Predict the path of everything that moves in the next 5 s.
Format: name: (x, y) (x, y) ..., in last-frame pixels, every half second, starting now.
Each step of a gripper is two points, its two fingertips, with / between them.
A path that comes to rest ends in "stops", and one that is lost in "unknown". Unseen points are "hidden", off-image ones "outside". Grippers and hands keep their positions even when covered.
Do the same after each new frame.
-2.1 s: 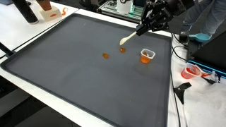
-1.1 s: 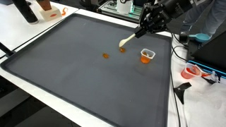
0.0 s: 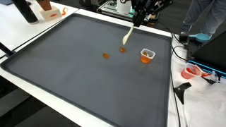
cream plastic spoon: (131, 31) (133, 28) (135, 24) (137, 27) (139, 30) (136, 32) (131, 32) (126, 34) (121, 37) (119, 36) (119, 31)
gripper: (133, 22)/(136, 23) (134, 16)/(138, 16) (135, 12)/(139, 12) (138, 16)/(141, 15) (134, 23)/(137, 21) (130, 27)/(133, 25) (126, 29)/(128, 27) (122, 30)/(124, 29) (117, 33)/(119, 32) (114, 32)/(117, 31) (116, 26)/(118, 25)

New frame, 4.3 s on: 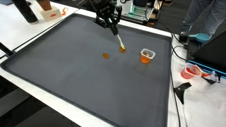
cream plastic spoon: (119, 37) (119, 33) (121, 28) (124, 22) (127, 18) (130, 20) (144, 31) (147, 41) (146, 46) (146, 49) (145, 50)
gripper: (115, 33)/(117, 32) (115, 28)/(118, 28) (117, 22)/(120, 21) (121, 13)/(124, 12) (125, 7)/(128, 7) (128, 8)/(131, 8) (146, 23)/(149, 22) (146, 36)/(148, 35) (144, 41)/(147, 40) (143, 44)/(145, 43) (143, 46)/(146, 45)

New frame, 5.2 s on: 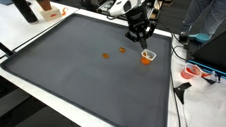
cream plastic spoon: (145, 51) (145, 52) (145, 52) (145, 51) (146, 51) (147, 50) (148, 50) (149, 49) (149, 47) (147, 41) (142, 31)
clear cup of orange jelly: (148, 57) (149, 57) (151, 58) (152, 58) (153, 58) (154, 58) stops
small orange jelly piece: (148, 60) (150, 60) (151, 60) (153, 59) (156, 58) (158, 58) (159, 57) (161, 56) (161, 54) (160, 48) (155, 39)
gripper: (143, 47)/(145, 46) (141, 48)/(143, 47) (141, 49)/(143, 48) (141, 49)/(143, 48) (141, 48)/(143, 46) (142, 47)/(144, 46) (143, 48)/(145, 46) (144, 47)/(145, 45) (143, 46)/(145, 44) (140, 40)/(142, 38) (132, 27)/(134, 24)

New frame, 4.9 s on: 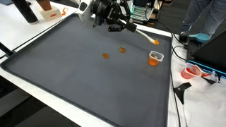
cream plastic spoon: (143, 34) (139, 22) (129, 24) (122, 30) (121, 32) (121, 33) (122, 32) (125, 29) (126, 30) (127, 36) (127, 43)
small orange jelly piece: (156, 42) (152, 32) (139, 35) (130, 42) (128, 48) (127, 53) (127, 56) stops
gripper: (135, 31)/(136, 28) (129, 16)/(131, 13) (121, 17)/(123, 15) (116, 24)/(118, 23) (117, 27)/(119, 27) (117, 27)/(120, 26) (117, 27)/(120, 26) (119, 22)/(122, 22) (127, 20)/(130, 21) (129, 29)/(132, 31) (131, 37)/(133, 39)

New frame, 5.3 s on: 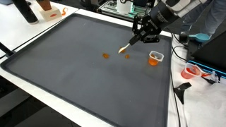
cream plastic spoon: (127, 46) (125, 47) (125, 46) (123, 47) (123, 47) (124, 47) (125, 46) (128, 40) (131, 36) (133, 36) (137, 39)
gripper: (131, 41)/(133, 43) (128, 43)/(130, 45) (128, 43)/(129, 45) (126, 43)/(128, 45) (126, 43)/(128, 45) (127, 43)/(129, 44) (127, 39)/(130, 41) (129, 32)/(131, 33) (132, 27)/(135, 28) (133, 27)/(136, 28) (135, 32)/(138, 32)

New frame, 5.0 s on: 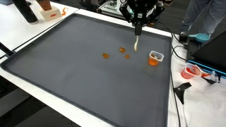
cream plastic spoon: (137, 39) (138, 45) (138, 48) (138, 48) (139, 49) (139, 49) (140, 49) (140, 50) (139, 47) (138, 44) (137, 42)
gripper: (135, 32)/(138, 32) (135, 39)/(137, 39) (134, 43)/(136, 43) (133, 44)/(136, 43) (134, 44)/(137, 44) (135, 45)/(137, 44) (136, 46)/(138, 46) (137, 45)/(139, 45) (135, 43)/(137, 43) (134, 40)/(136, 41) (136, 34)/(139, 34)

